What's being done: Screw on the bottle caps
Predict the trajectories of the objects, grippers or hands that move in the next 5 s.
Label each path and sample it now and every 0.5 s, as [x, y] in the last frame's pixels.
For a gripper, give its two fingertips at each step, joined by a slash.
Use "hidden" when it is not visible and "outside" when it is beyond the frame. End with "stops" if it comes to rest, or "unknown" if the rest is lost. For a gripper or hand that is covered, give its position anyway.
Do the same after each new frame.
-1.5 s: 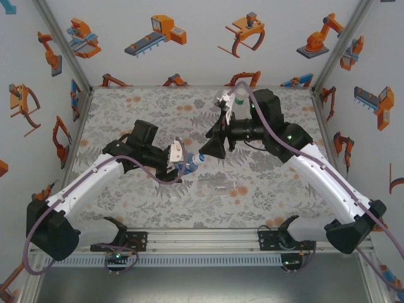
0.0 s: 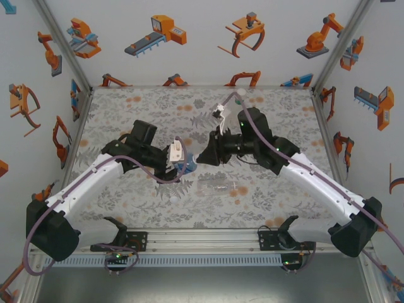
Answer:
robot's right gripper: [196, 148]/[200, 145] [200, 144]/[204, 148] [195, 136]/[202, 134] [197, 159]/[196, 145] [198, 164]/[196, 152] [197, 161]/[195, 152] [196, 143]/[201, 142] [197, 139]/[201, 143] [194, 135]/[200, 132] [200, 158]/[197, 143] [197, 163]/[194, 151]

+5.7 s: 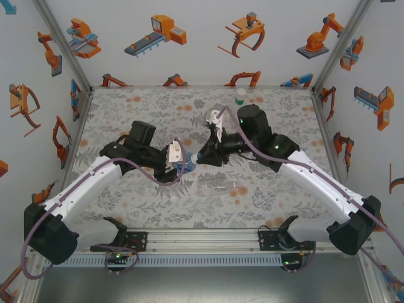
robot's right gripper: [194, 153]/[195, 146] [197, 139]/[202, 142] [198, 133]/[206, 133] [197, 154]/[198, 138] [196, 160]/[194, 144] [195, 157]/[194, 147] [196, 138]/[200, 138] [197, 133]/[203, 135] [197, 143]/[200, 132] [195, 160]/[194, 146] [194, 160]/[192, 150]

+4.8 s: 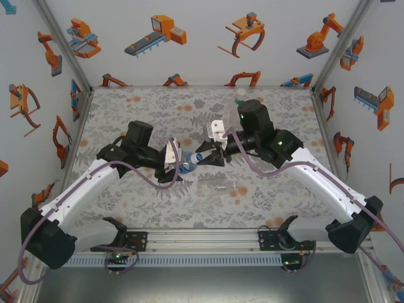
blue-labelled plastic bottle: [184, 165] [183, 164] [185, 159] [186, 155] [186, 149] [187, 143] [202, 133] [217, 116] stops
blue and white bottle cap: [197, 158] [196, 157] [197, 152] [198, 146] [199, 143] hidden hidden hidden hidden hidden hidden
robot's left gripper: [189, 161]/[187, 176] [188, 161]/[187, 176] [184, 154]/[186, 168] [187, 151]/[189, 165] [186, 144]/[190, 157] [183, 141]/[188, 154] [174, 126]/[184, 145] [166, 118]/[179, 131] [166, 120]/[179, 132] [165, 120]/[178, 132] [161, 119]/[176, 130]
robot's right gripper: [194, 161]/[193, 149] [192, 154]/[192, 146] [198, 140]/[203, 141] [194, 127]/[200, 129] [194, 121]/[202, 124] [193, 118]/[199, 120] [208, 107]/[215, 107] [214, 94]/[221, 93] [212, 95]/[219, 93] [211, 91]/[222, 88] [211, 120]/[219, 110]

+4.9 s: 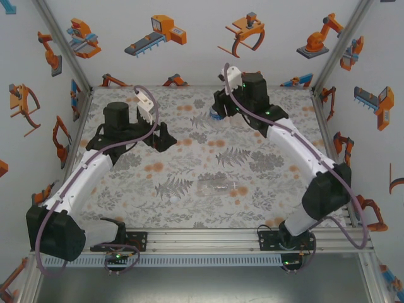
clear unlabelled plastic bottle: [216, 187] [216, 187] [216, 187] [216, 187] [215, 186] [212, 180] [209, 174] [207, 171] [206, 169] [205, 169] [204, 163]
robot's left gripper: [162, 119]/[177, 131] [161, 120]/[176, 131] [156, 122]/[172, 134] [156, 127]/[171, 138] [155, 131]/[171, 142] [164, 135]/[178, 147] [186, 141]/[194, 152] [201, 156]/[207, 165] [207, 161]/[213, 169] [209, 170]/[213, 177] [210, 169]/[213, 174]
robot's right gripper: [211, 98]/[221, 91] [217, 173]/[219, 157] [218, 192]/[217, 174] [214, 195]/[213, 178] [213, 193]/[211, 180] [211, 186]/[209, 172] [209, 182]/[206, 167] [207, 178]/[203, 163] stops

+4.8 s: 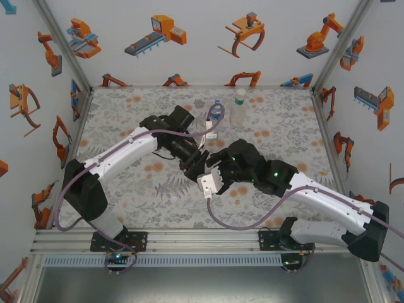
clear unlabelled plastic bottle: [205, 169] [202, 155] [196, 137] [195, 134] [195, 134] [195, 131] [185, 122] [160, 109] [142, 104] [130, 103] [123, 103]
robot's left gripper: [210, 170]/[213, 175] [203, 155]/[206, 163] [197, 137]/[199, 148] [199, 133]/[199, 147] [202, 127]/[202, 146] [204, 131]/[204, 145] [194, 121]/[197, 133] [163, 104]/[169, 112] [142, 105]/[152, 112] [126, 105]/[138, 109] [123, 105]/[134, 108]
robot's right gripper: [208, 178]/[204, 163] [209, 173]/[208, 151] [200, 138]/[217, 120] [196, 116]/[202, 108] [197, 114]/[203, 107] [197, 115]/[203, 107] [211, 118]/[225, 106] [195, 141]/[206, 132] [180, 174]/[188, 168] [166, 187]/[174, 181] [162, 192]/[171, 185]

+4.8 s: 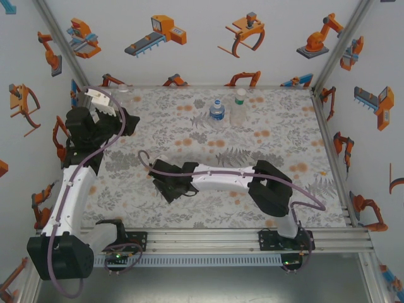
clear unlabelled plastic bottle: [123, 103] [123, 103] [124, 103] [128, 104] [144, 108] [166, 119] [174, 131] stops
robot's left gripper: [124, 105]/[135, 108] [123, 105]/[134, 108] [124, 106]/[135, 108] [130, 106]/[140, 110] [152, 107]/[158, 115] [178, 127]/[180, 139] [181, 131]/[183, 144] stops
robot's right gripper: [163, 189]/[172, 183] [162, 193]/[171, 187] [164, 194]/[170, 189] [172, 188]/[178, 184] [204, 168]/[211, 166] [216, 166]/[223, 165] [215, 168]/[222, 166] [214, 167]/[222, 166] [212, 167]/[221, 165] [212, 168]/[221, 167] [213, 170]/[219, 169]

